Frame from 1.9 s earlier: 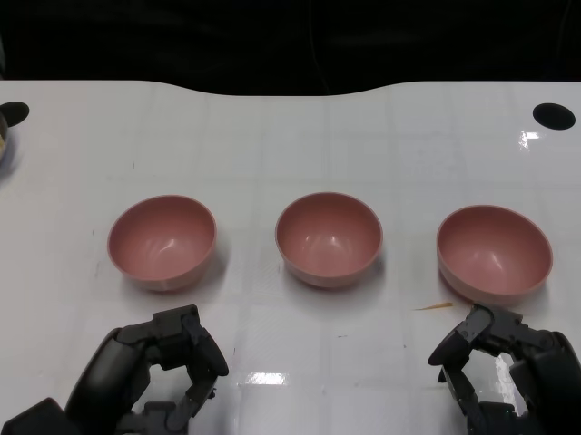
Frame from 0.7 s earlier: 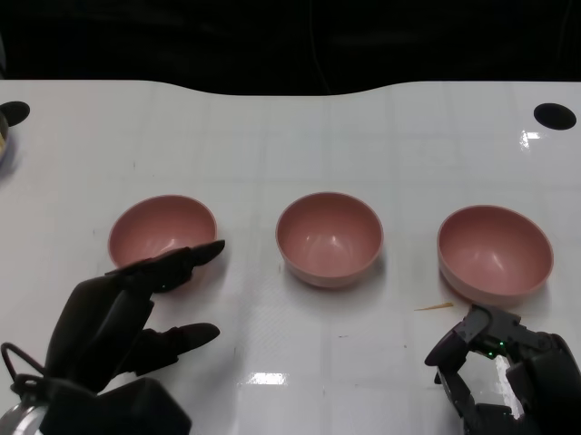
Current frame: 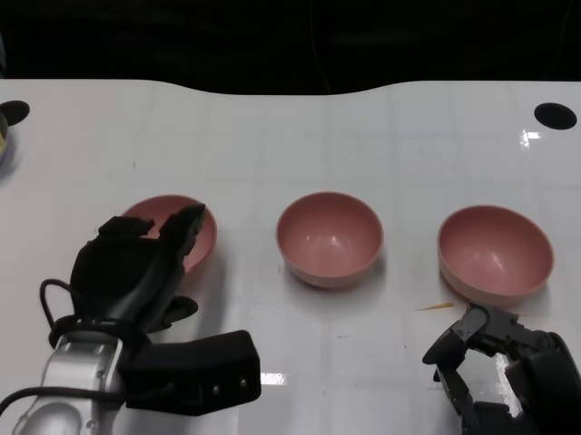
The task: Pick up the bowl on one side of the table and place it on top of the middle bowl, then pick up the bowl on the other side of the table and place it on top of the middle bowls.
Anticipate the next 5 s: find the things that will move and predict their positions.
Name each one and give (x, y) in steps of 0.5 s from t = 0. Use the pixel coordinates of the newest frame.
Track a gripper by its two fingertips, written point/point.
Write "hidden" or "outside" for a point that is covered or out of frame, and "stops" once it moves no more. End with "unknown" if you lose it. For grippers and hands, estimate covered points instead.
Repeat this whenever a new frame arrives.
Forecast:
pink bowl: (163, 243) (163, 243) (170, 230) (209, 208) (270, 179) (328, 198) (334, 225) (333, 230) (337, 230) (333, 227) (330, 227)
left gripper: (197, 306)/(203, 207) (192, 302)/(194, 241) (198, 288)/(207, 242) (230, 267)/(242, 229) (281, 241)/(292, 205) (324, 262)/(343, 232) (329, 285)/(353, 245) (332, 288)/(367, 211) (338, 299)/(378, 199) (323, 325)/(364, 234) (326, 315)/(359, 218)
right gripper: (440, 364)/(423, 362) (439, 364)/(421, 362) (438, 364)/(419, 362) (437, 365)/(418, 363) (436, 365)/(417, 363) (434, 368)/(415, 367) stops

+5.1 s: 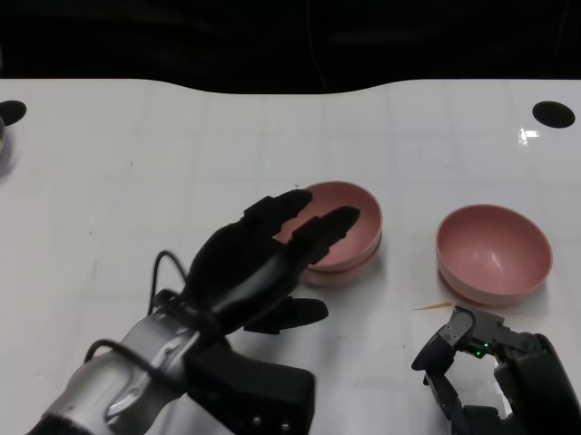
pink bowl: (495, 255) (495, 255) (495, 255) (495, 255) (495, 255) (495, 255) (495, 255) (492, 248) (485, 232) (478, 217) (433, 172)
left gripper: (328, 311)/(359, 212) (277, 284)/(291, 214) (247, 305)/(261, 257) (217, 326)/(230, 300) (187, 347)/(199, 343) stops
right gripper: (430, 369)/(412, 368) (430, 370)/(412, 369) (440, 354)/(421, 338) (450, 339)/(430, 307) (460, 324)/(438, 275) (467, 325)/(445, 261) (474, 327)/(452, 246) (474, 320)/(454, 239) (465, 298)/(449, 244) (455, 277)/(444, 248) (414, 237)/(405, 217)

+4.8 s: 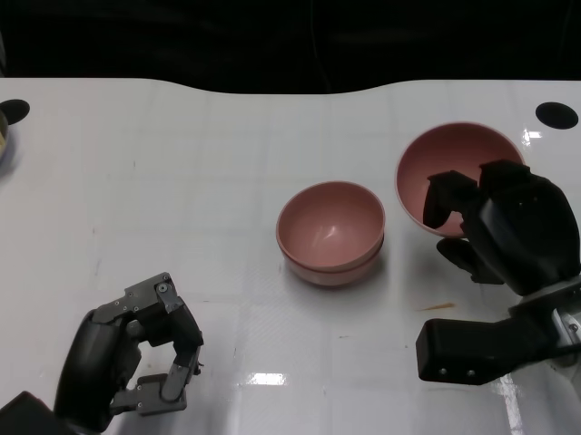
pink bowl: (460, 180) (392, 160) (360, 191) (338, 214) (331, 223) (327, 224) (324, 223) (325, 221) stops
left gripper: (190, 347)/(202, 343) (190, 347)/(202, 344) (192, 350)/(204, 346) (194, 351)/(205, 348) (195, 352)/(206, 349) (197, 353)/(208, 349) (200, 354)/(210, 350) stops
right gripper: (438, 245)/(431, 226) (378, 227)/(367, 203) (350, 253)/(338, 228) (337, 260)/(313, 214) (332, 264)/(304, 183) (338, 287)/(311, 191) (349, 315)/(320, 219) (352, 328)/(321, 235) (351, 330)/(324, 232) (370, 344)/(351, 249) (408, 350)/(387, 298)

